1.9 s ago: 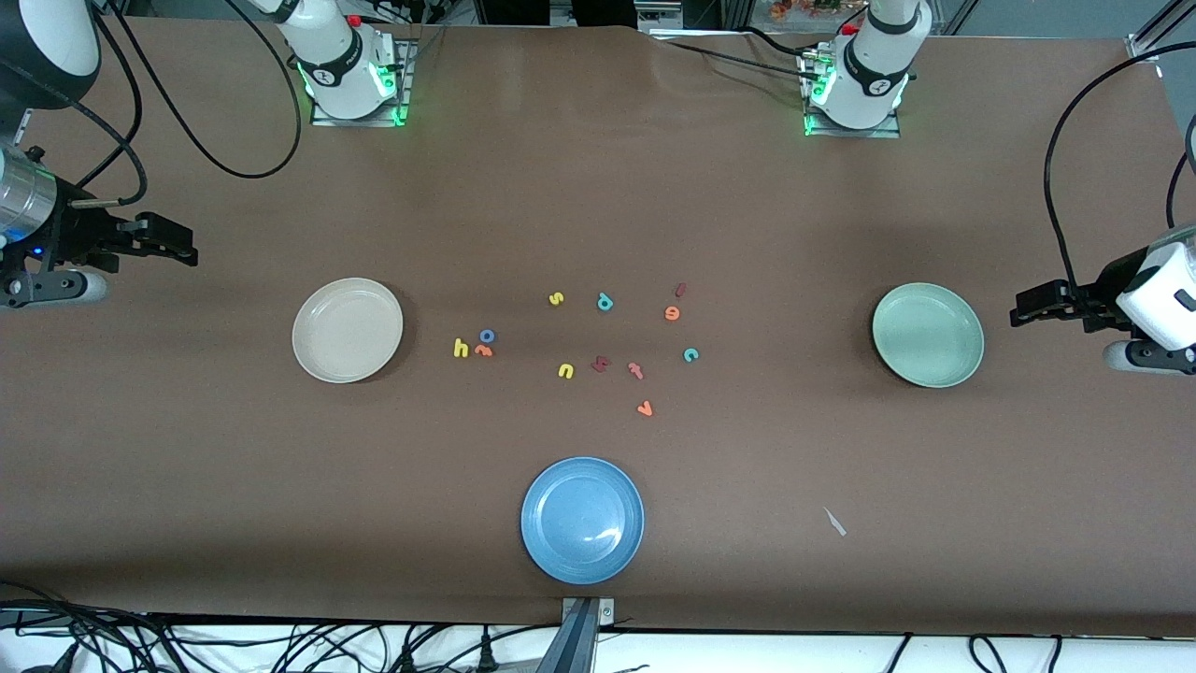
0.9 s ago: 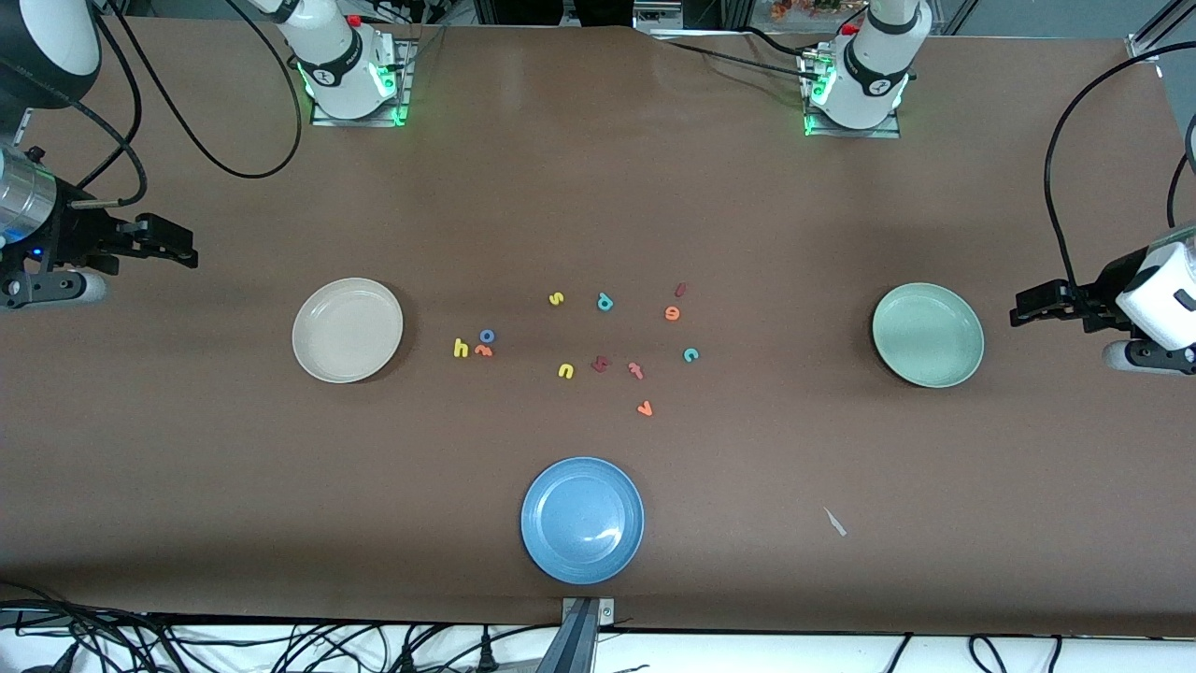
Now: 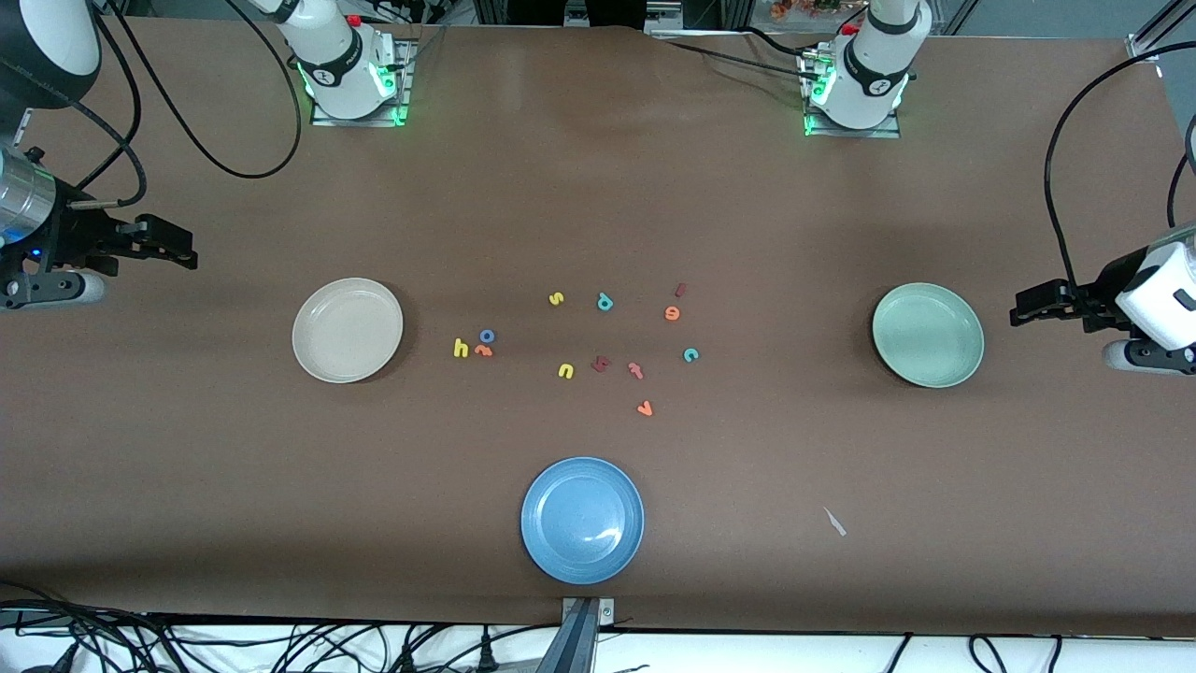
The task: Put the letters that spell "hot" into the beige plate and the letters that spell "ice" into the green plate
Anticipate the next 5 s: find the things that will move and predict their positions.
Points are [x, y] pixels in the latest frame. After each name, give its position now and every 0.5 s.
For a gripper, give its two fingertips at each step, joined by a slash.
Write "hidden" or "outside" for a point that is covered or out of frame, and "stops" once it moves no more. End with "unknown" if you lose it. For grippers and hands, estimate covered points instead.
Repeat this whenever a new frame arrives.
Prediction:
robot's left gripper: [1014, 319]/[1082, 325] [1015, 318]/[1083, 325] [1015, 314]/[1083, 323] [1017, 314]/[1084, 322] [1017, 314]/[1084, 322] [1015, 313]/[1083, 322] [983, 309]/[1050, 322] [984, 301]/[1051, 314] [987, 298]/[1055, 311] [982, 299]/[1049, 313] [912, 293]/[977, 308]
robot's right gripper: [120, 268]/[192, 262] [120, 268]/[192, 262] [120, 268]/[192, 262] [118, 272]/[190, 266] [118, 286]/[190, 280] [131, 292]/[201, 285] [253, 304]/[319, 296] [365, 345]/[424, 334] [407, 343]/[458, 334] [414, 343]/[462, 337] [425, 346]/[470, 346]

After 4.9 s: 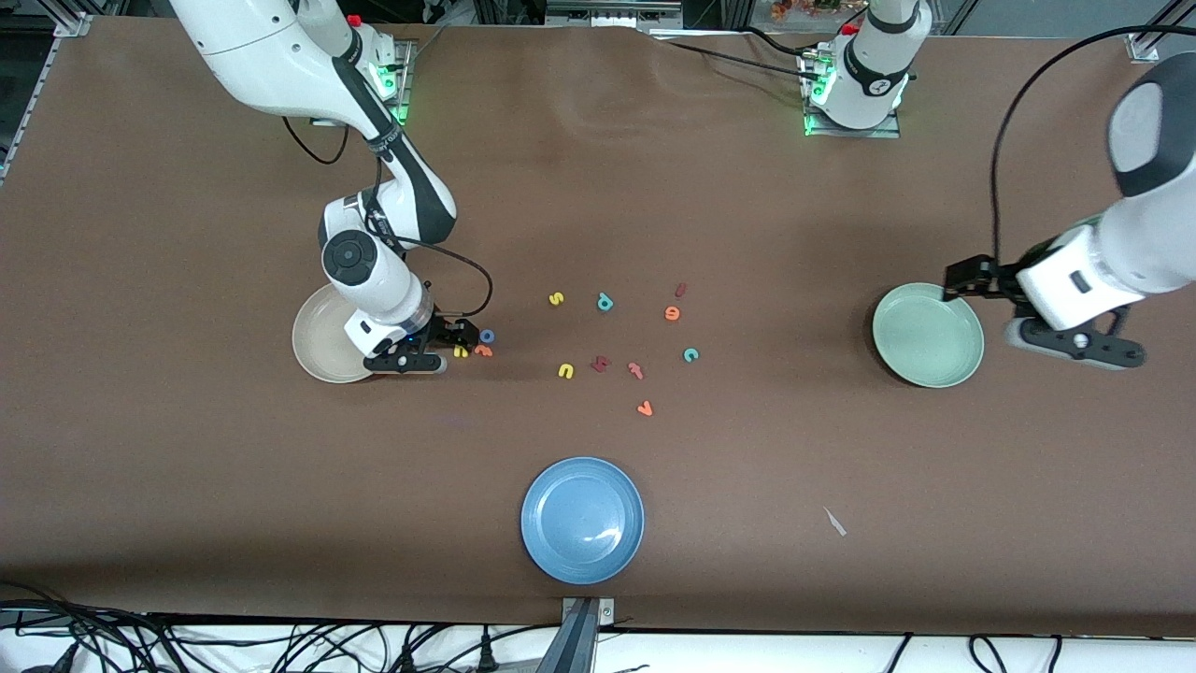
yellow letter h: [460, 348] [460, 348] [460, 348] [458, 348] [456, 348] hidden hidden [336, 333] stops
robot's left gripper: [947, 295]/[1013, 311] [791, 302]/[851, 307] [695, 317]/[747, 316] [654, 310]/[701, 305] [655, 312]/[689, 308] [657, 312]/[687, 308] [664, 313]/[679, 310] [673, 321]/[686, 319] [823, 333]/[838, 331] [917, 347]/[931, 346] [900, 352]/[928, 350]
robot's right gripper: [421, 347]/[467, 347] [430, 345]/[475, 344] [431, 347]/[472, 346] [435, 349]/[467, 348] [440, 350]/[461, 350] [445, 351]/[458, 351] [378, 349]/[393, 347] [320, 323]/[337, 320] [316, 316]/[355, 308] [409, 335]/[449, 331] [453, 350]/[489, 353]

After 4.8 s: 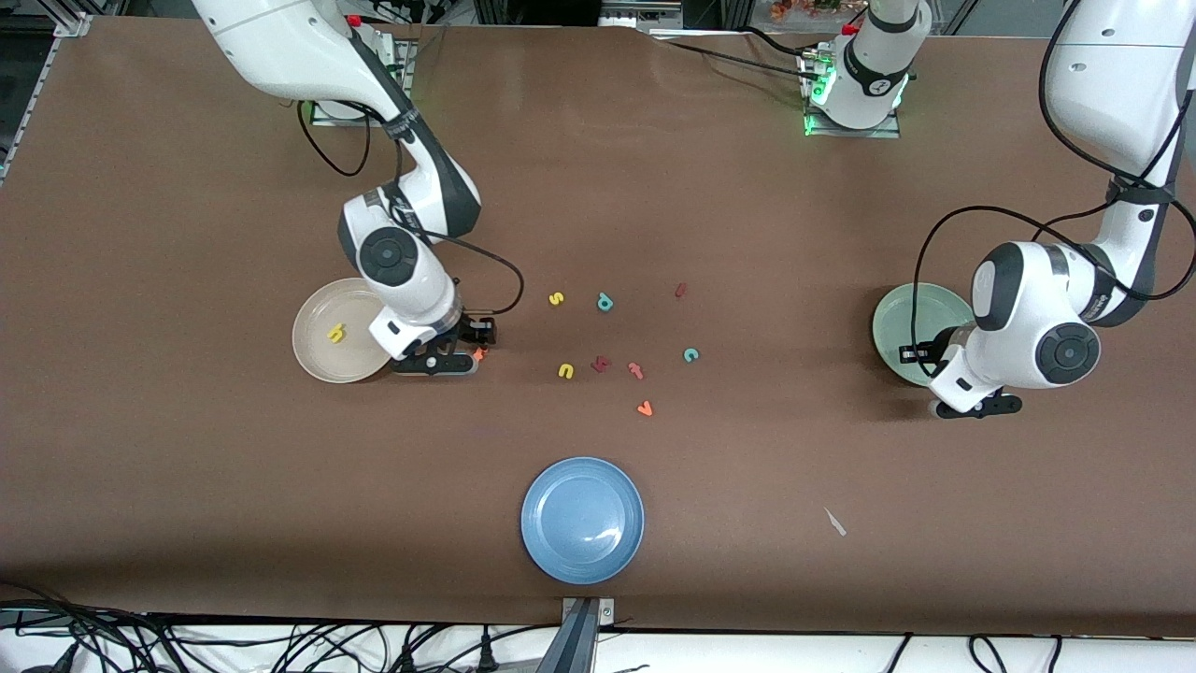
orange letter t: [480, 353] [479, 354] [477, 355] hidden hidden hidden [347, 332] [349, 344] stops
teal letter c: [690, 353] [690, 353] [690, 353] [690, 353] [690, 353] hidden hidden hidden hidden hidden [933, 329]
robot's left gripper: [906, 352]/[922, 350] [896, 361]/[946, 357] [812, 366]/[863, 349] [707, 391]/[745, 361] [683, 379]/[713, 355] [674, 369]/[701, 349] [678, 364]/[693, 353] [706, 372]/[717, 364] [876, 338]/[890, 333] [949, 321]/[963, 319] [947, 326]/[976, 322]
robot's right gripper: [445, 346]/[482, 346] [460, 352]/[495, 357] [461, 351]/[494, 357] [470, 354]/[488, 357] [463, 357]/[472, 358] [372, 337]/[383, 337] [321, 312]/[351, 311] [365, 308]/[405, 309] [444, 318]/[481, 320] [469, 336]/[505, 336] [474, 335]/[505, 336]

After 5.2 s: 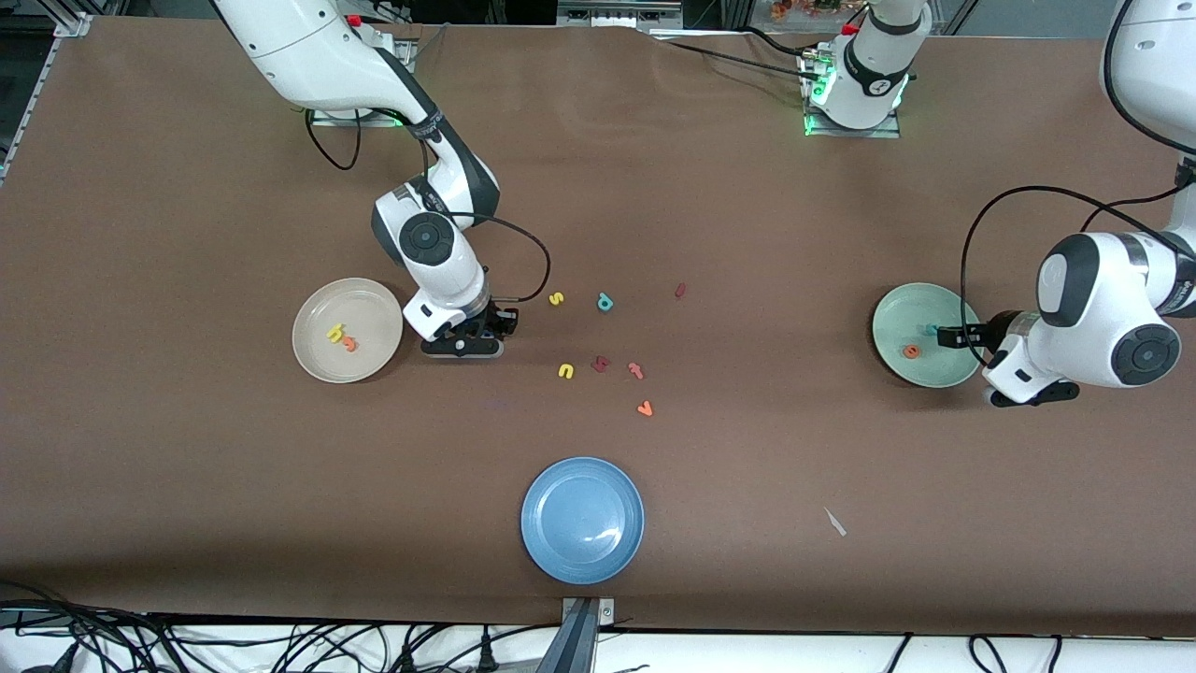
robot's left gripper: [943, 331]/[984, 326] [871, 341]/[927, 331] [712, 324]/[763, 313] [666, 299]/[710, 292] [661, 293]/[703, 287] [662, 290]/[695, 285] [668, 291]/[692, 287] [677, 291]/[681, 290] [715, 312]/[719, 311] [901, 325]/[905, 324] [946, 316]/[949, 316]
robot's right gripper: [477, 336]/[500, 336] [480, 338]/[494, 338] [405, 335]/[421, 334] [343, 303]/[359, 301] [316, 303]/[360, 296] [292, 305]/[352, 298] [214, 274]/[282, 263] [136, 260]/[208, 250] [143, 266]/[214, 255] [132, 270]/[205, 260] [125, 273]/[200, 264]

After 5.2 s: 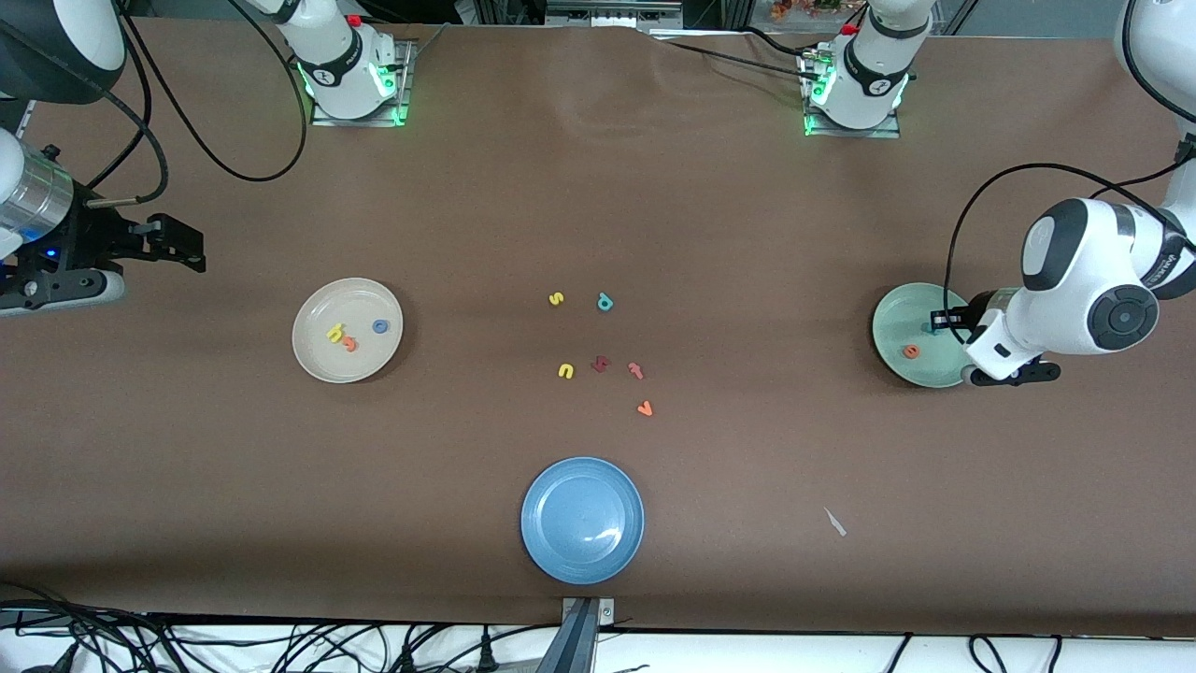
robot's left gripper: [940, 317]/[948, 316] [937, 329]/[985, 325] [993, 330]/[1062, 324] [1016, 333]/[1090, 327] [996, 337]/[1070, 333] [986, 336]/[1060, 334] [954, 335]/[1030, 333] [977, 324]/[1056, 322] [976, 320]/[1054, 319] stops

